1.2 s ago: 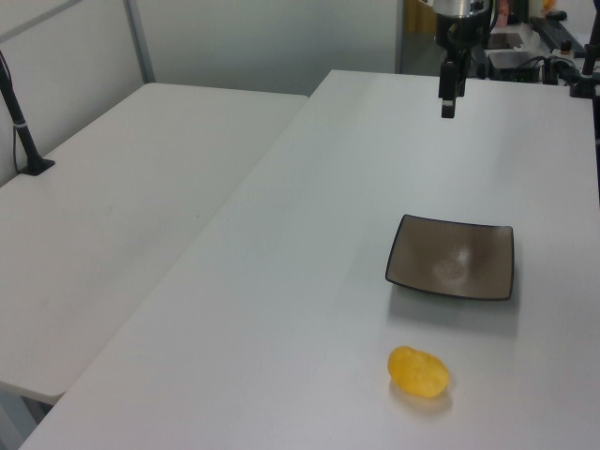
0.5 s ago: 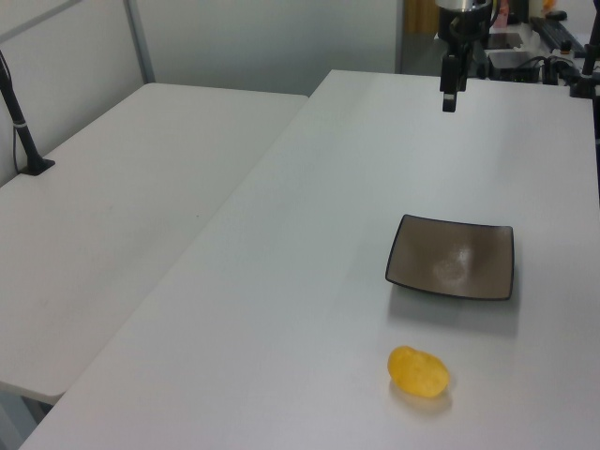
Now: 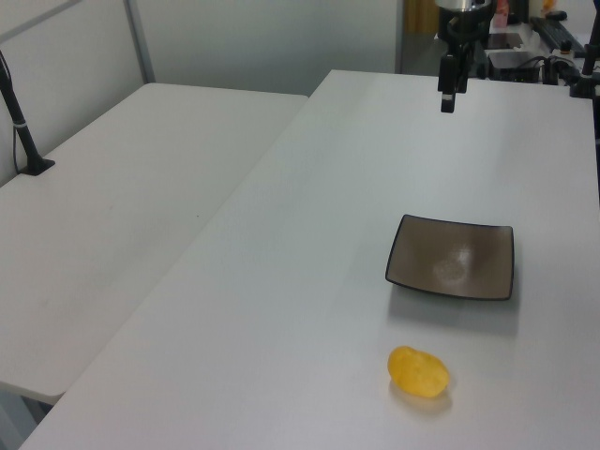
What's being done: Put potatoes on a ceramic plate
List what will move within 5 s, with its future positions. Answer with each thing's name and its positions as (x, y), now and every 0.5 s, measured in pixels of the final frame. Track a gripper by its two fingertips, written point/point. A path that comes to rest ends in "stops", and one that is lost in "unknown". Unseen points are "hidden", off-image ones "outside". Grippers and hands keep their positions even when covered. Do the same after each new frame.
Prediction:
yellow potato: (418, 372) (418, 372) (418, 372) (418, 372) (418, 372) (418, 372) (418, 372) (413, 370) (411, 348) (426, 287) (433, 257)
gripper: (461, 94)/(449, 112) (449, 98)/(433, 113) (416, 128)/(396, 141) (406, 195)/(385, 211) (405, 263)/(389, 286) (419, 315)/(410, 347) (424, 340)/(417, 376) (419, 365)/(415, 393) (416, 340)/(413, 367) (430, 271)/(431, 298) (433, 245)/(434, 271)

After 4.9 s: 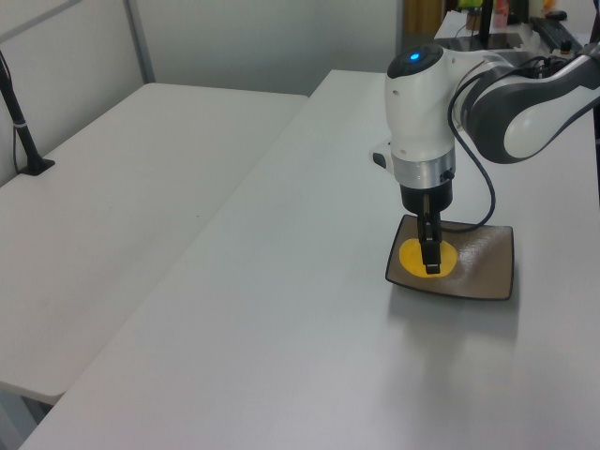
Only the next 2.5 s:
yellow potato: (428, 258) (451, 258) (457, 263) stops
gripper: (433, 246)/(434, 271) (433, 237)/(434, 273) (430, 196)/(424, 227) (447, 123)/(436, 143) (456, 97)/(442, 111) (468, 89)/(456, 107)

